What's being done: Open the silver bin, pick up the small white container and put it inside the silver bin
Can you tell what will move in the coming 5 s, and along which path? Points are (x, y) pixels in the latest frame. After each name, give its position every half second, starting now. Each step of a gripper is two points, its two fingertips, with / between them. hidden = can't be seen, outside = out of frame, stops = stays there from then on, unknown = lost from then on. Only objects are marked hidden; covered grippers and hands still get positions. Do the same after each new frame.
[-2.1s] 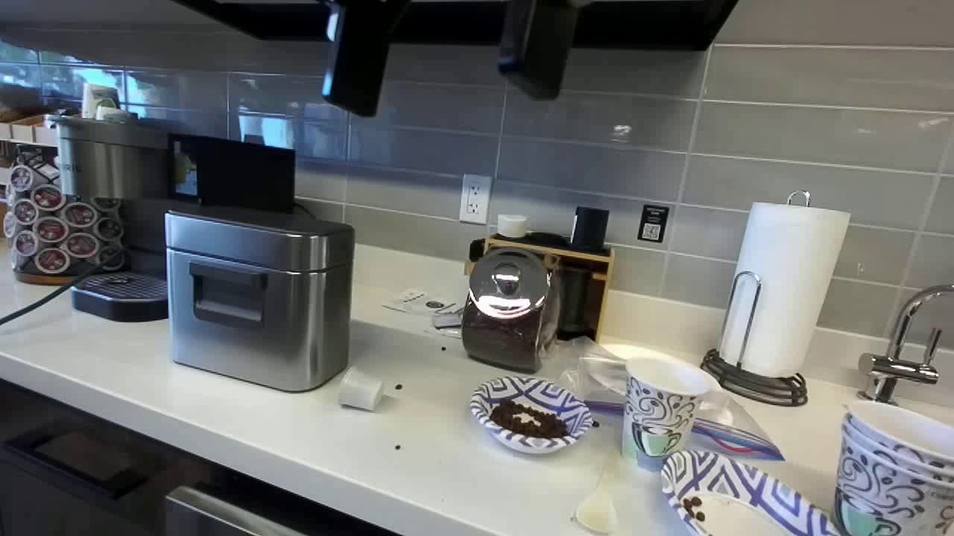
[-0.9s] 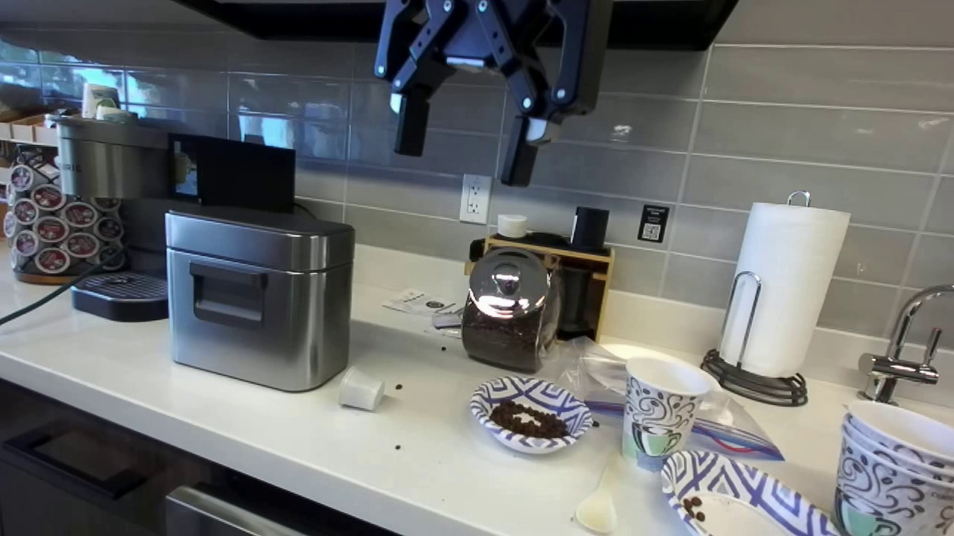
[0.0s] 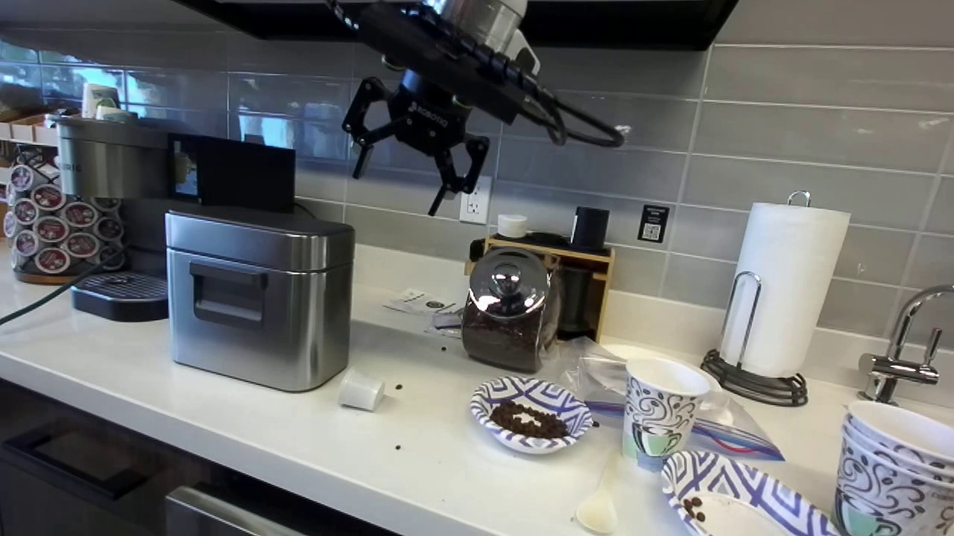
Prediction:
gripper: (430, 213)/(361, 180) (374, 197)/(313, 167) (376, 198)/(316, 168) (359, 187)/(301, 153) (340, 205)/(289, 169) (319, 212)/(274, 171) (313, 217)/(271, 173) (301, 221)/(259, 177) (299, 222)/(257, 177) (297, 216)/(256, 169) (293, 199)/(252, 147)

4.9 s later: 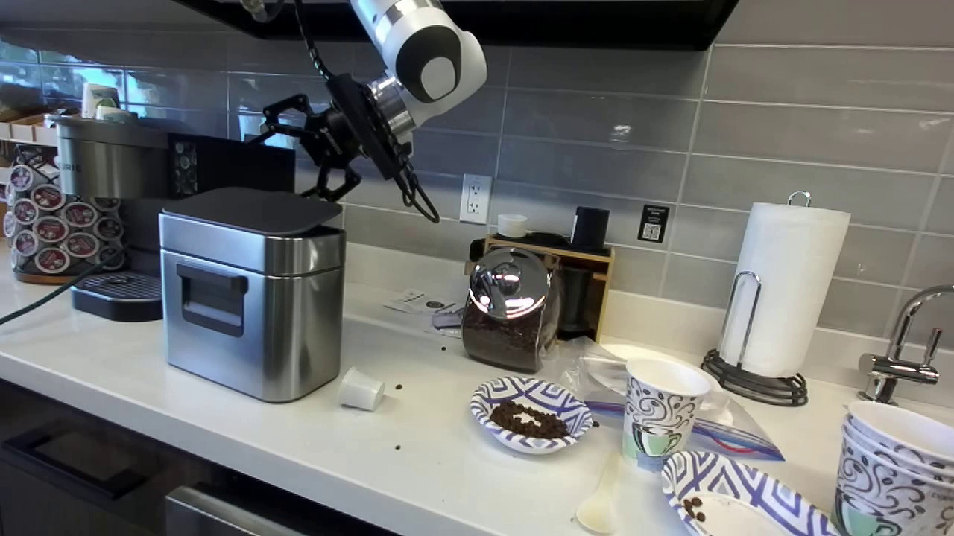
dark grey bin lid: (252, 210) (250, 205) (249, 199) (245, 193) (237, 186) (225, 179) (216, 177) (209, 177) stops
gripper: (293, 201)/(252, 150) (289, 192)/(248, 138) (288, 178)/(245, 124) (277, 174)/(232, 118) (264, 165)/(212, 107) (244, 146)/(186, 83) (232, 146)/(171, 80) (263, 148)/(199, 91) (322, 124)/(247, 90) (400, 123)/(325, 110) (421, 142)/(348, 131)

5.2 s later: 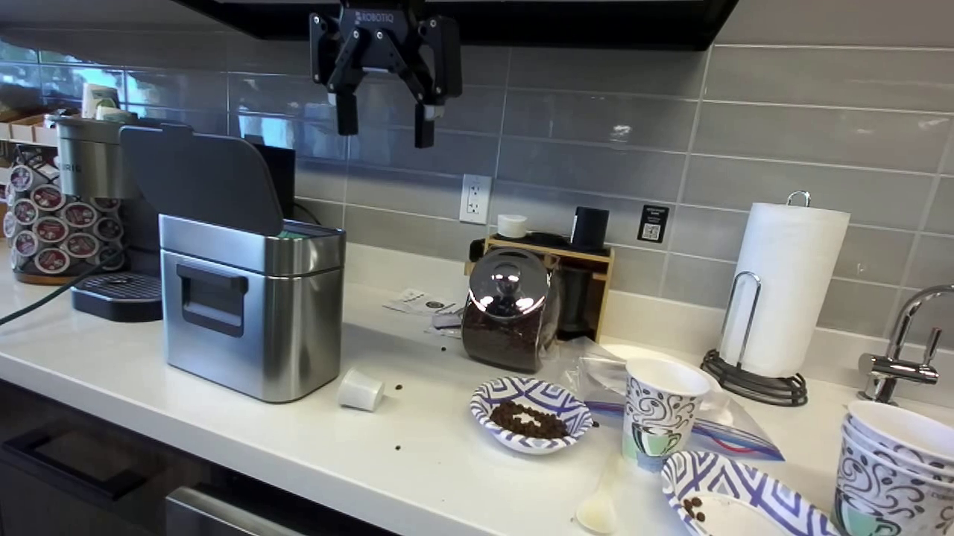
gripper: (425, 147)/(354, 136) (436, 236)/(387, 214) (412, 324)/(393, 284) (406, 334)/(393, 292) (392, 347)/(386, 302) (375, 388)/(382, 342) (377, 408)/(387, 362) (368, 410)/(380, 366) (356, 413)/(367, 375) (358, 408)/(363, 390) (366, 395)/(370, 381)

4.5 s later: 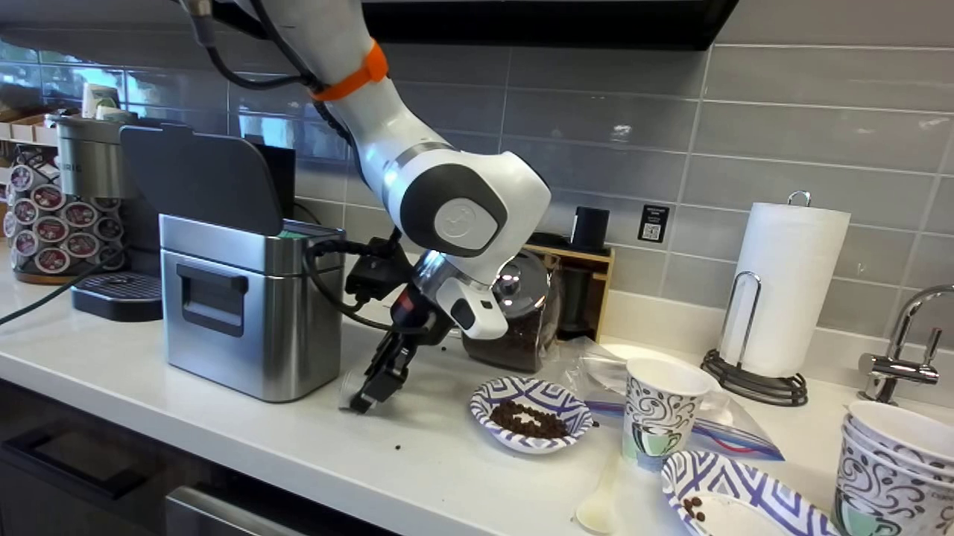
small white container: (359, 392) (368, 382) (375, 313) (383, 240) (358, 197) (328, 182) hidden hidden hidden hidden hidden
gripper: (358, 409)/(363, 390) (366, 397)/(369, 383) (374, 344)/(377, 332) (386, 254)/(385, 244) (367, 212)/(362, 201) (324, 192)/(320, 180) (317, 207)/(311, 188) (327, 207)/(313, 167) (293, 154)/(274, 113) (267, 100)/(226, 56) (298, 105)/(231, 69)

